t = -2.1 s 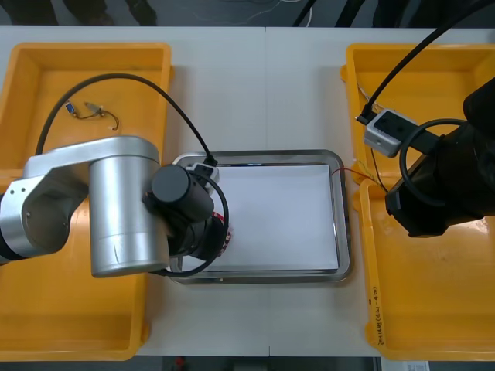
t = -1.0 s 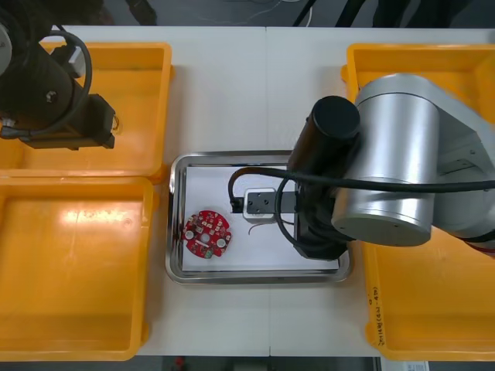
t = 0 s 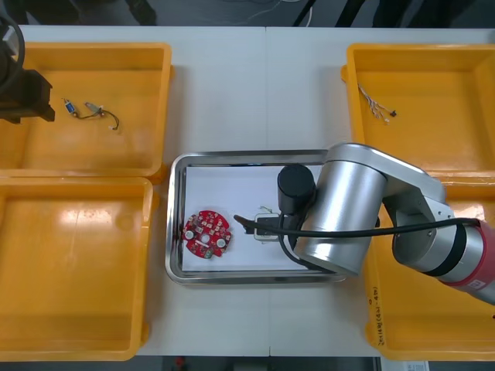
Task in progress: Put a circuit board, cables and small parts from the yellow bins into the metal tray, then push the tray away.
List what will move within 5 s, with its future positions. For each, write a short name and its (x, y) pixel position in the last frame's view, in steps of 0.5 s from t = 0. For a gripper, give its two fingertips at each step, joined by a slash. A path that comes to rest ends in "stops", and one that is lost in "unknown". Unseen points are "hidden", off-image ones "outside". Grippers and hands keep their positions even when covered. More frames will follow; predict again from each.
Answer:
multicolored wire harness: (299, 230) (293, 233) (290, 233) (288, 232) stops
small blue solenoid with black wire: (80, 111) (80, 111) (80, 111) (80, 111) (80, 111) (80, 111) (80, 111) (80, 111) (79, 112) (77, 114) (70, 112)
left gripper: (17, 122)/(52, 120) (18, 115)/(51, 109) (25, 109)/(56, 103) (33, 103)/(62, 98) (41, 100)/(68, 95) (48, 105)/(74, 100) (55, 107)/(80, 104) (61, 108)/(82, 105) (65, 110)/(78, 107) (68, 111)/(74, 108) (60, 107)/(67, 105)
right gripper: (300, 248)/(300, 243) (293, 250)/(293, 245) (291, 252)/(292, 243) (289, 254)/(292, 239) (292, 245)/(297, 229) (310, 192)/(325, 195) (348, 135)/(370, 145) (405, 94)/(430, 94) (428, 91)/(455, 88) (427, 97)/(459, 97) (400, 96)/(429, 98)

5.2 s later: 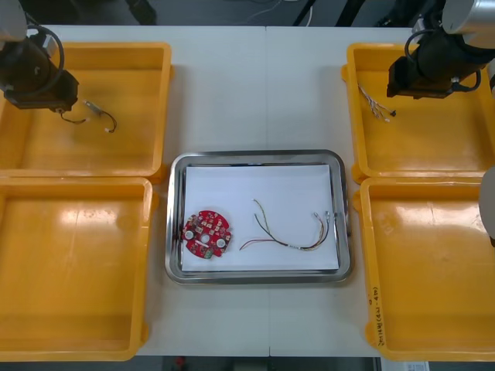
small blue solenoid with black wire: (67, 111) (81, 113) (96, 114) (129, 123) (178, 147) (198, 171) (203, 183) (207, 194) stops
twisted white and gray cable: (377, 104) (377, 104) (377, 104) (377, 104) (376, 104) (377, 102) (387, 104) (406, 110) (411, 114) (417, 117) (418, 117)
left gripper: (57, 106)/(63, 104) (72, 106)/(78, 105) (86, 106)/(93, 105) (120, 114)/(127, 113) (167, 139)/(174, 138) (187, 163)/(194, 163) (194, 177)/(201, 177) (194, 188)/(203, 188) (188, 180)/(204, 180) (182, 173)/(204, 173) (143, 149)/(175, 146)
right gripper: (389, 96)/(418, 98) (385, 100)/(409, 105) (381, 105)/(400, 111) (378, 108)/(392, 115) (377, 109)/(385, 114) (379, 109)/(384, 112) (393, 113)/(398, 116) (413, 122)/(421, 126) (417, 128)/(428, 130) (421, 133)/(436, 134) (427, 126)/(447, 123)

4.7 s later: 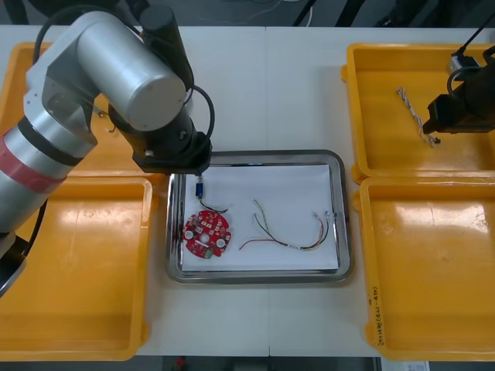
twisted white and gray cable: (418, 117) (418, 117) (418, 117) (418, 117) (418, 117) (418, 117) (418, 117) (419, 114) (421, 108) (424, 101) (445, 99)
left gripper: (170, 167)/(199, 167) (125, 137)/(159, 131) (83, 126)/(114, 114) (69, 119)/(100, 106) (62, 111)/(90, 96) (69, 111)/(94, 95) (80, 118)/(102, 102) (85, 120)/(104, 106) (86, 118)/(99, 108) (87, 117)/(95, 110) (92, 113)/(98, 107)
right gripper: (425, 132)/(442, 131) (428, 121)/(450, 117) (425, 104)/(445, 100) (412, 107)/(431, 102) (405, 113)/(424, 108) (405, 117)/(422, 111) (406, 117)/(421, 111) (409, 113)/(421, 107) (413, 105)/(422, 100) (418, 97)/(423, 93) (439, 94)/(444, 91)

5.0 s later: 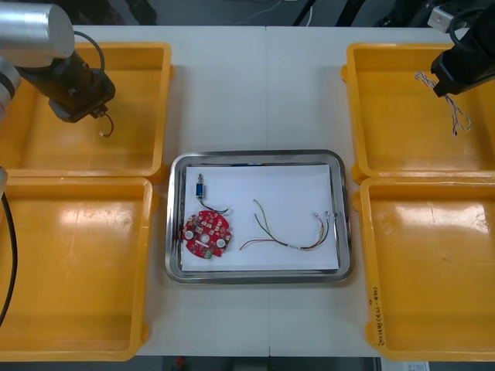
small metallic solenoid with black wire: (101, 114) (97, 120) (100, 128) (106, 133) (114, 136) (119, 137) stops
twisted white and gray cable: (445, 99) (459, 87) (401, 100) (346, 141) (309, 166) (294, 178) (292, 182) stops
left gripper: (92, 113)/(98, 107) (90, 117)/(96, 112) (94, 124)/(101, 119) (101, 127)/(109, 123) (110, 129)/(118, 125) (115, 129)/(123, 126) stops
right gripper: (439, 94)/(444, 91) (456, 86)/(460, 83) (397, 100)/(401, 96) (343, 144)/(346, 139) (308, 170)/(309, 165) (293, 182)/(293, 177) (291, 186)/(291, 182) (289, 189)/(289, 181) (293, 192)/(292, 176) (300, 186)/(298, 161) (315, 142)/(320, 122)

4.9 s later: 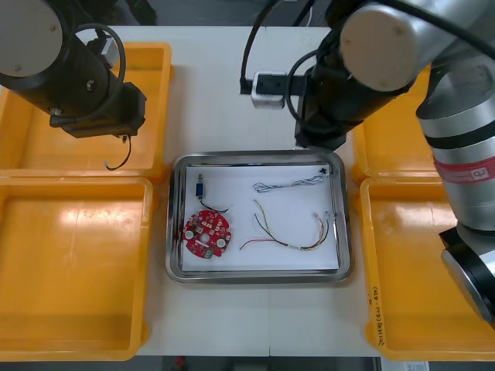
small metallic solenoid with black wire: (121, 138) (125, 140) (164, 160) (200, 179) (215, 194) (220, 195) stops
left gripper: (117, 130)/(125, 127) (121, 132)/(128, 129) (161, 152)/(168, 150) (196, 172)/(204, 170) (212, 187)/(219, 185) (216, 190)/(223, 188) (215, 191)/(227, 188) (201, 174)/(226, 169) (167, 153)/(196, 149) (128, 132)/(160, 128) (83, 141)/(116, 136)
right gripper: (304, 148)/(306, 122) (358, 115)/(379, 123) (423, 132)/(439, 125) (478, 153)/(489, 133) (492, 182)/(493, 162) (472, 200)/(485, 178) (470, 207)/(484, 186) (471, 210)/(484, 189) (467, 209)/(479, 188) (460, 207)/(472, 187) (436, 209)/(452, 189)

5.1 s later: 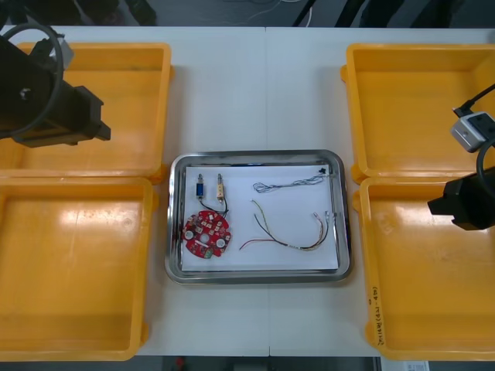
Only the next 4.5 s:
left gripper: (73, 144)/(107, 138) (19, 172)/(53, 168) (2, 199)/(35, 196) (1, 207)/(34, 202) stops
right gripper: (430, 210)/(448, 189) (362, 206)/(377, 186) (327, 223)/(339, 202) (283, 263)/(291, 240) (261, 284)/(265, 262) (251, 290)/(252, 268) (256, 291)/(257, 270) stops

